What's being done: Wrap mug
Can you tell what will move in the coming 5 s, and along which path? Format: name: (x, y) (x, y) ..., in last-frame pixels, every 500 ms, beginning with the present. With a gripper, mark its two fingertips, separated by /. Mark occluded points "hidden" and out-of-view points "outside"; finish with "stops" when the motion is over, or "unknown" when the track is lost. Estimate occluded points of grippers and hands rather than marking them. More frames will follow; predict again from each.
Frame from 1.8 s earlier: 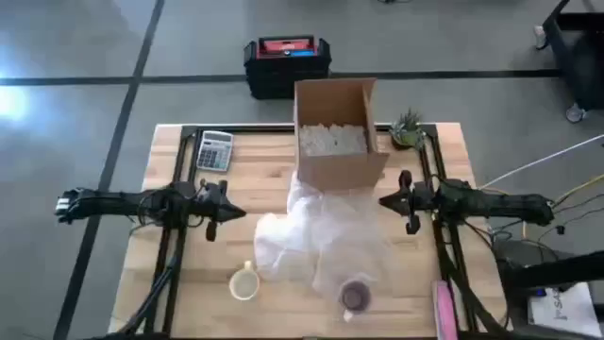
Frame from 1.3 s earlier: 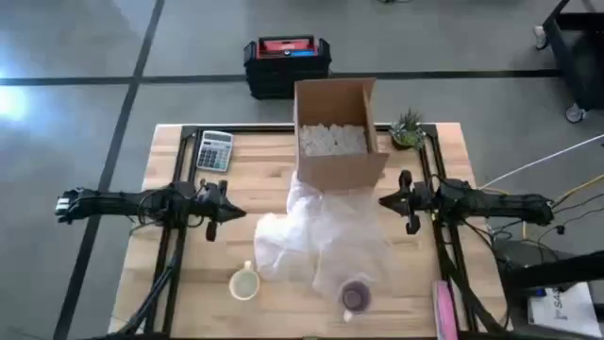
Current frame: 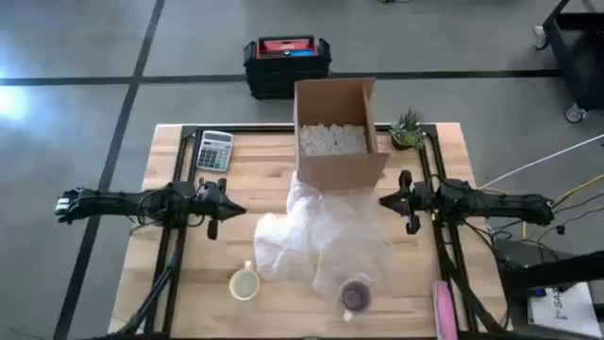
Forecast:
white bubble wrap sheet: (293, 231) (293, 231) (282, 228) (272, 224) (268, 218) (267, 218) (272, 218) (274, 216) (272, 211) (270, 207) (263, 215)
clear bubble wrap sheet: (351, 245) (351, 245) (351, 245) (351, 245) (351, 245) (351, 245) (351, 245) (353, 245) (355, 245) (358, 246) (369, 248)
left gripper: (246, 210)/(246, 212) (237, 190)/(237, 192) (258, 200)/(258, 204) (275, 209)/(274, 214) (272, 208)/(271, 211) (267, 208)/(265, 217) (271, 206)/(270, 214) (274, 204)/(273, 208) (269, 201)/(268, 206) (263, 199)/(262, 203) (255, 211)/(253, 215)
right gripper: (379, 199)/(379, 202) (379, 199)/(379, 202) (379, 199)/(379, 202) (379, 199)/(379, 202) (379, 199)/(379, 202) (379, 199)/(379, 202) (379, 198)/(379, 200) (362, 201)/(363, 206) (335, 210)/(337, 218) (309, 218)/(311, 230) (313, 218)/(315, 230)

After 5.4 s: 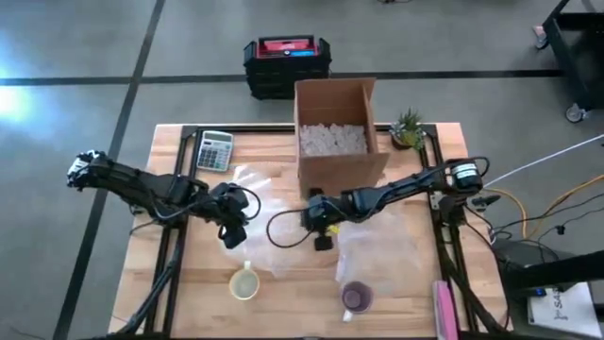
white bubble wrap sheet: (258, 221) (264, 226) (269, 231) (273, 233) (275, 230) (280, 227) (283, 232) (275, 232) (270, 233) stops
clear bubble wrap sheet: (377, 249) (378, 250) (379, 250) (379, 250) (384, 251) (391, 253) (391, 253) (392, 253) (395, 254) stops
cardboard box: (337, 138) (337, 138) (337, 138) (337, 138) (337, 138) (337, 138) (337, 138) (336, 139) (341, 138) (352, 134) (352, 133)
left gripper: (248, 220)/(246, 224) (259, 209)/(256, 218) (270, 199)/(265, 211) (276, 200)/(273, 208) (262, 215)/(260, 218) (242, 231)/(239, 235) (241, 224)/(241, 233) (239, 203)/(242, 215) (233, 222)/(231, 226) (224, 250)/(221, 253) (222, 265)/(219, 267)
right gripper: (316, 217)/(318, 230) (311, 220)/(312, 229) (305, 223)/(306, 229) (304, 224)/(305, 229) (315, 223)/(316, 228) (329, 223)/(330, 228) (326, 222)/(327, 227) (316, 220)/(317, 225) (313, 218)/(313, 223) (320, 216)/(321, 221) (318, 215)/(319, 219)

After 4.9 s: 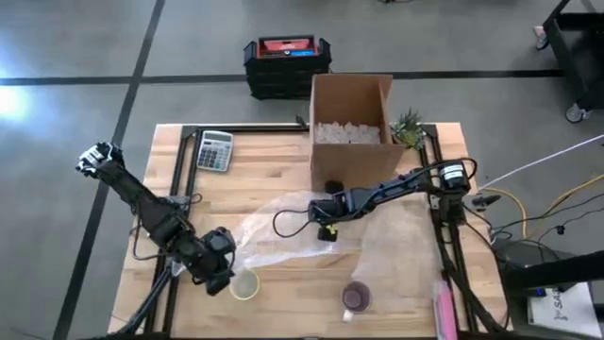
cream mug: (244, 282) (244, 282) (244, 282) (244, 282) (244, 282) (244, 282) (233, 271) (240, 277) (244, 282) stops
left gripper: (222, 264)/(219, 267) (223, 265)/(220, 268) (220, 265)/(217, 268) (227, 238)/(216, 251) (226, 186)/(233, 195) (241, 251)/(230, 261) (233, 261)/(228, 265) (234, 266)/(231, 269) (236, 266)/(233, 270) (240, 268)/(236, 272) (243, 270)/(239, 273)
right gripper: (319, 215)/(320, 220) (316, 212)/(317, 217) (314, 216)/(315, 221) (315, 219)/(317, 230) (326, 240)/(331, 252) (323, 229)/(325, 234) (322, 222)/(323, 227) (321, 220)/(322, 226) (318, 215)/(320, 225) (311, 256)/(317, 268) (273, 281)/(281, 294)

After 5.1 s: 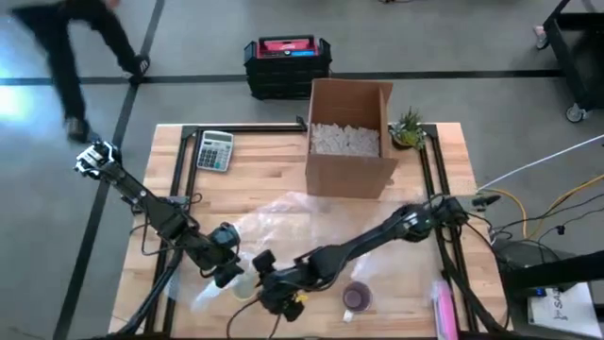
cream mug: (244, 284) (242, 283) (237, 281) (227, 283) (217, 293) (215, 293) (232, 271) (251, 258) stops
white bubble wrap sheet: (265, 246) (264, 249) (263, 252) (262, 254) (261, 257) (261, 264) stops
left gripper: (243, 270)/(240, 273) (246, 271)/(242, 274) (242, 272)/(238, 276) (230, 276)/(227, 280) (218, 284)/(215, 287) (213, 286)/(209, 289) (229, 277)/(227, 280) (244, 269)/(243, 274) (245, 264)/(245, 271) stops
right gripper: (264, 284)/(272, 297) (263, 289)/(267, 295) (280, 290)/(284, 297) (296, 279)/(301, 290) (282, 242)/(285, 251) (292, 235)/(296, 245) (278, 249)/(282, 261) (262, 255)/(266, 266) (261, 253)/(264, 263) (277, 218)/(279, 229) (304, 213)/(308, 226)

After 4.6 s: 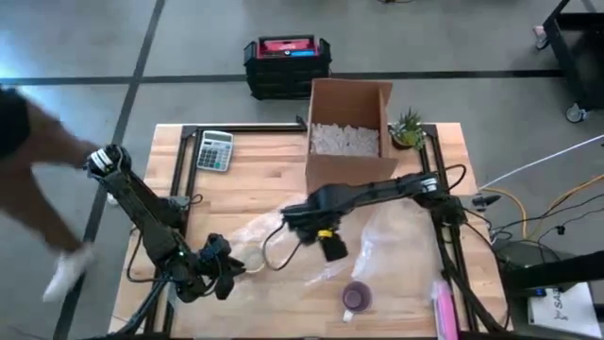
white bubble wrap sheet: (261, 265) (260, 265) (252, 270) (244, 275) (237, 279) (237, 279) (237, 279) (232, 280) stops
right gripper: (280, 210)/(283, 221) (311, 213)/(314, 227) (306, 226)/(308, 230) (278, 240)/(280, 244) (255, 251)/(257, 255) (261, 236)/(263, 243) (271, 228)/(275, 240) (261, 250)/(265, 260) (250, 249)/(253, 256) (254, 236)/(257, 244) (257, 237)/(260, 244)

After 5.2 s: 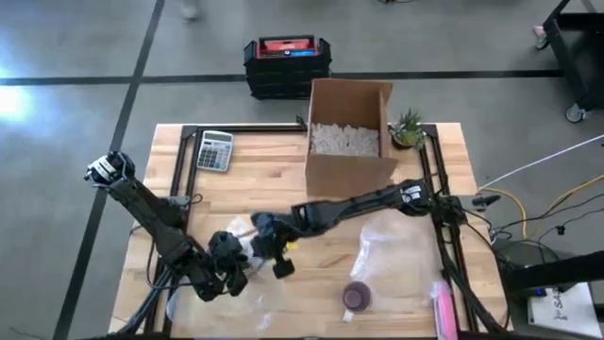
left gripper: (248, 258)/(250, 265) (248, 263)/(250, 268) (219, 247)/(220, 255) (235, 252)/(237, 260) (249, 259)/(251, 266) (248, 263)/(250, 270) (248, 261)/(250, 268) (248, 259)/(249, 265) (244, 256)/(245, 263) (245, 255)/(246, 261) (250, 256)/(251, 261)

